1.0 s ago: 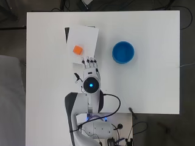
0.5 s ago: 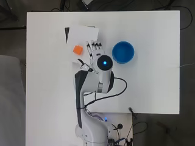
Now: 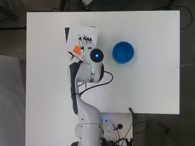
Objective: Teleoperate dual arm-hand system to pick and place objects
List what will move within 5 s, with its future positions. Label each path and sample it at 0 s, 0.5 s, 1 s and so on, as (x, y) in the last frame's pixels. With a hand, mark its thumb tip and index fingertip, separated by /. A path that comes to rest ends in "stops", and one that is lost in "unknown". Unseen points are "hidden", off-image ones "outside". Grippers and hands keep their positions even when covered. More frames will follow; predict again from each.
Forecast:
orange cube: (78, 50) (78, 50) (78, 50) (77, 51) (77, 51) (92, 45) (121, 49) (135, 48) (126, 43) (121, 56) hidden
five-fingered robot hand: (68, 52)/(79, 35) (71, 59)/(78, 45) (69, 56)/(75, 42) (69, 55)/(73, 43) (73, 54)/(73, 45) (86, 46)/(88, 37) (115, 47)/(120, 40) (129, 47)/(137, 40) (121, 42)/(129, 36) (116, 44)/(128, 32) (105, 43)/(116, 32)

